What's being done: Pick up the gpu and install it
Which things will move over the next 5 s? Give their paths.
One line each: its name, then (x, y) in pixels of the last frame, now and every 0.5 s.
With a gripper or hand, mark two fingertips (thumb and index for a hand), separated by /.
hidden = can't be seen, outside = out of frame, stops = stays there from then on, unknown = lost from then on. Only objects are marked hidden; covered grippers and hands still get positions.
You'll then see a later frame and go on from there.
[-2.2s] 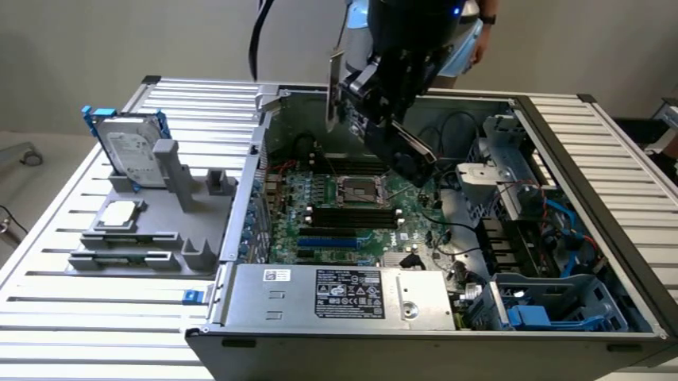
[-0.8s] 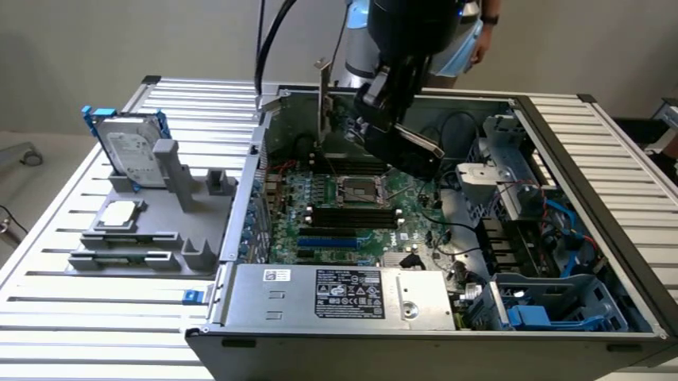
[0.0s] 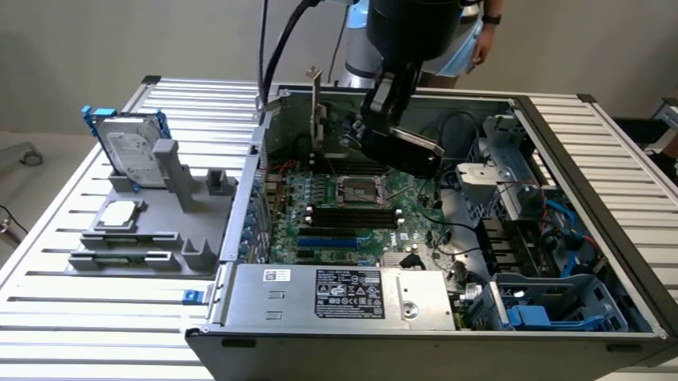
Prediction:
green graphics card: (376, 138) (374, 140) (371, 142) (367, 145) (365, 149) (363, 152) (360, 156) (353, 160) (344, 164) (343, 170) (342, 175)
gripper: (386, 133)/(381, 142) (383, 135)/(380, 144) (381, 136)/(378, 146) (378, 138)/(376, 149) (375, 141)/(375, 151) (372, 144)/(373, 155) (369, 149)/(371, 159) (360, 153)/(362, 163) (353, 156)/(354, 167) (350, 162)/(352, 173) (350, 169)/(351, 180)

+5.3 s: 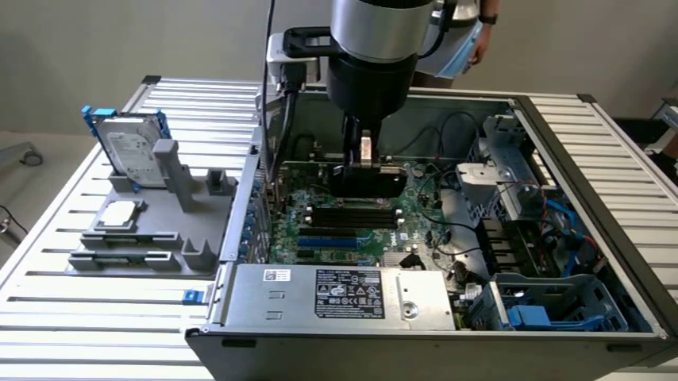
green graphics card: (341, 179) (341, 180) (341, 180) (341, 180) (341, 180) (341, 181) (339, 186) (336, 192) (334, 198) (332, 204) (331, 208)
gripper: (350, 171)/(351, 182) (350, 172)/(351, 182) (350, 172)/(351, 182) (350, 172)/(351, 182) (350, 172)/(351, 182) (350, 173)/(350, 183) (347, 178)/(348, 188) (344, 183)/(345, 194) (343, 190)/(344, 200) (342, 195)/(343, 206) (342, 199)/(342, 210)

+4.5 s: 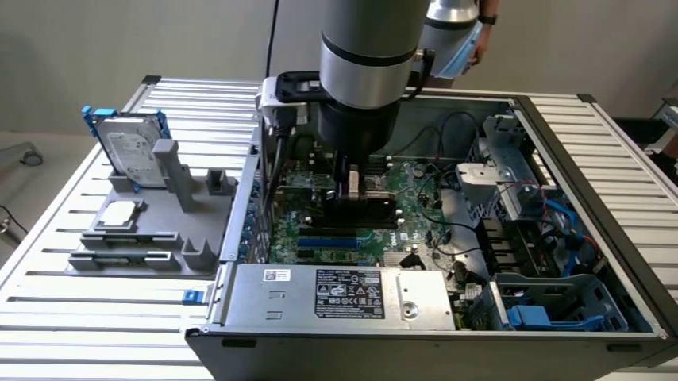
green graphics card: (332, 204) (331, 208) (330, 211) (329, 214) (328, 217) (327, 220) (326, 222) (324, 223) stops
gripper: (342, 195)/(343, 206) (342, 199)/(342, 210) (341, 203)/(342, 214) (340, 206)/(341, 217) (339, 209)/(340, 220) (338, 212)/(338, 223) (337, 215)/(337, 226) (336, 217)/(336, 228) stops

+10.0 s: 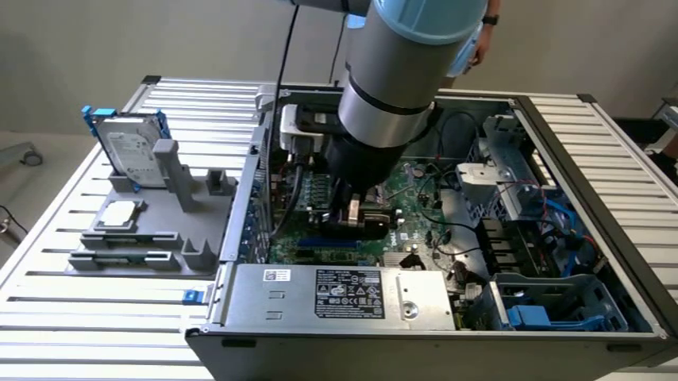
green graphics card: (327, 223) (324, 223) (326, 232) (329, 249) (325, 251) (325, 251) (325, 251) (325, 251) (325, 251) (325, 251) (334, 243)

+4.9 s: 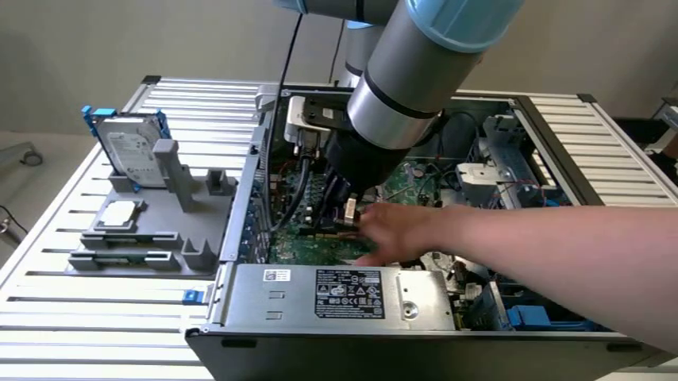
green graphics card: (325, 251) (361, 221) hidden hidden hidden hidden hidden hidden hidden (203, 205) (203, 205)
hand on the right: (355, 264)/(359, 224) (410, 238)/(390, 204) outside outside outside outside outside outside outside outside outside
hand on the left: outside outside outside outside outside outside outside outside outside (127, 189)/(111, 157) (51, 212)/(51, 184)

